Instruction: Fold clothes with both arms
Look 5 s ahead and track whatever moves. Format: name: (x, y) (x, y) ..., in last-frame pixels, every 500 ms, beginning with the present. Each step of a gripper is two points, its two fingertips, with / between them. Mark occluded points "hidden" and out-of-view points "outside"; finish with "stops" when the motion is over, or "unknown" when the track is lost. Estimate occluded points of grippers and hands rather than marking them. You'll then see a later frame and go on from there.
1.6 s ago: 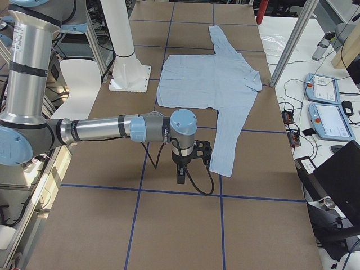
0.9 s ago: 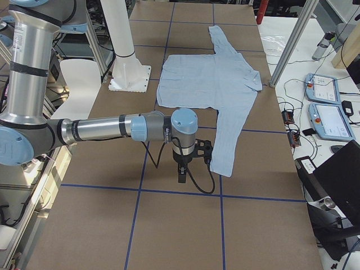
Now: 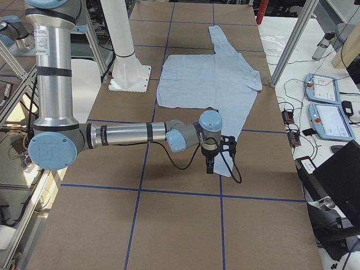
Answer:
robot's right gripper: (216, 160)/(216, 176) (219, 160)/(220, 174) (221, 163)/(221, 174) (221, 167)/(221, 174) (222, 169)/(222, 169) (222, 168)/(222, 171) (221, 169)/(221, 174) (221, 170)/(221, 175) (221, 173)/(221, 173) (226, 165)/(226, 165) (235, 143)/(235, 143)

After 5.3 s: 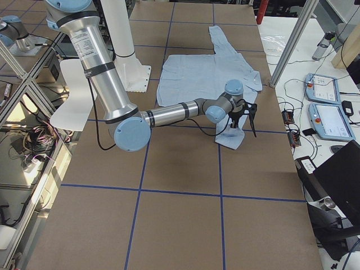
light blue long-sleeved shirt: (212, 87) (211, 84) (210, 82) (209, 80) stops
robot's left gripper: outside outside outside outside outside outside outside outside outside (215, 4)/(213, 9) (213, 12)/(212, 17)
robot's right gripper: (236, 124)/(236, 124) (235, 93)/(235, 93) (230, 67)/(230, 67) (218, 62)/(218, 62) (213, 59)/(213, 59) (213, 57)/(213, 60) (216, 54)/(216, 62) (226, 65)/(229, 74) (226, 90)/(233, 100) (212, 115)/(219, 129) (207, 123)/(212, 138)

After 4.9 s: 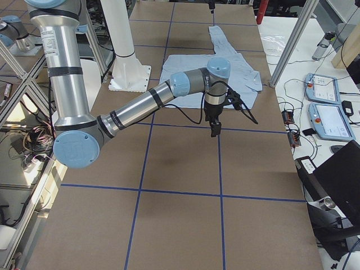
robot's left gripper: (213, 11)/(212, 16) (214, 17)/(213, 21) (212, 23)/(212, 27) (211, 25)/(210, 29) (211, 25)/(210, 29) (210, 26)/(210, 29) (210, 26)/(210, 29) (210, 27)/(210, 29) (212, 27)/(212, 27) (216, 26)/(216, 26) (221, 39)/(221, 39)

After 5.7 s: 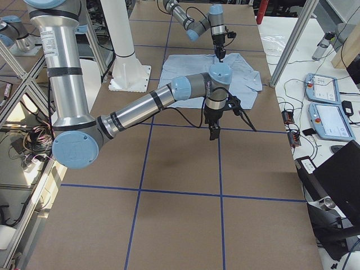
robot's left gripper: (221, 65)/(221, 65) (212, 79)/(212, 79) (202, 84)/(203, 85) (196, 72)/(195, 74) (191, 54)/(190, 57) (181, 45)/(179, 50) (169, 48)/(167, 53) (169, 50)/(167, 56) (170, 53)/(169, 58) (173, 53)/(172, 57) (174, 56)/(173, 60)
robot's right gripper: (207, 124)/(212, 139) (206, 125)/(211, 140) (206, 125)/(211, 140) (205, 116)/(207, 131) (191, 105)/(190, 118) (172, 97)/(169, 109) (158, 96)/(155, 107) stops

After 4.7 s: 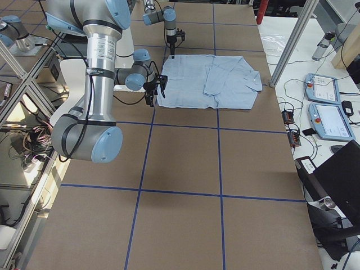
robot's right gripper: (156, 96)/(153, 107) (156, 96)/(153, 107) (156, 96)/(153, 107) (156, 96)/(153, 107) (156, 97)/(153, 108) (160, 100)/(156, 111) (161, 102)/(158, 110) (162, 101)/(160, 108) stops

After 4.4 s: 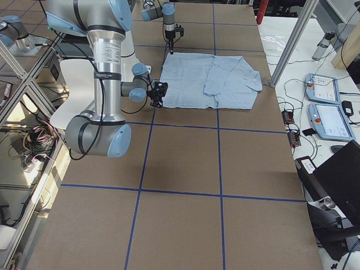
light blue long-sleeved shirt: (207, 82) (207, 82) (207, 82) (204, 81) (201, 81) (197, 82) (193, 83) (193, 84) (196, 85) (198, 85) (199, 86)
robot's left gripper: (172, 55)/(172, 55) (172, 55)/(172, 55) (172, 54)/(172, 54) (169, 52)/(169, 52) (159, 44)/(159, 45) (148, 37)/(148, 37) (162, 36)/(162, 36) (179, 36)/(179, 36) (189, 38)/(189, 38) (198, 40)/(198, 40) (202, 44)/(202, 45)
robot's right gripper: (162, 103)/(160, 108) (162, 104)/(161, 107) (162, 106)/(162, 106) (159, 103)/(159, 103) (143, 90)/(143, 90) (134, 79)/(134, 79) (155, 75)/(155, 75) (175, 74)/(175, 74) (188, 77)/(188, 77) (200, 83)/(200, 83) (207, 91)/(207, 91)

